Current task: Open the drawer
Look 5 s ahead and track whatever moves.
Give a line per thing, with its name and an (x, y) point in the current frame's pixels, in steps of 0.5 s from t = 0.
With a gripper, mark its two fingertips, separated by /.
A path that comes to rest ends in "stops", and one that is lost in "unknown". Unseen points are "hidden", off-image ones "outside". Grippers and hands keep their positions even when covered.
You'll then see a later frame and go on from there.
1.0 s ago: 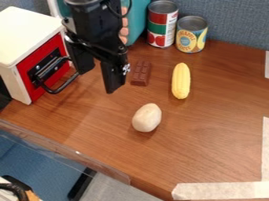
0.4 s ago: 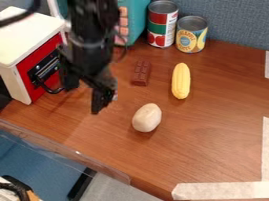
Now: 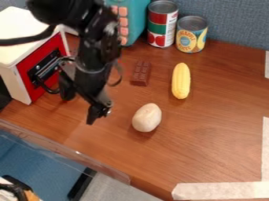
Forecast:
wooden drawer with red front: (27, 60) (27, 60) (27, 60) (27, 60) (27, 60) (27, 60) (30, 61) (36, 64) (44, 68) (50, 71) (57, 74)
black robot gripper: (66, 99)/(92, 123) (58, 88)/(83, 109) (54, 80)/(78, 99) (53, 77)/(76, 95) (55, 77)/(78, 93) (62, 83)/(76, 92) (68, 87)/(75, 91) (77, 91)/(83, 94) (85, 96)/(92, 99) (93, 100)/(100, 103) (100, 104)/(108, 108)

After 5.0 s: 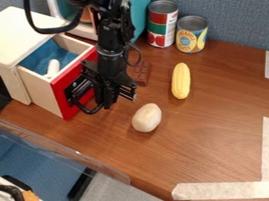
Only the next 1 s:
wooden drawer with red front: (57, 74) (62, 76) (69, 78)
black robot gripper: (100, 104)/(108, 108) (106, 106)/(114, 109) (113, 105)/(120, 108)

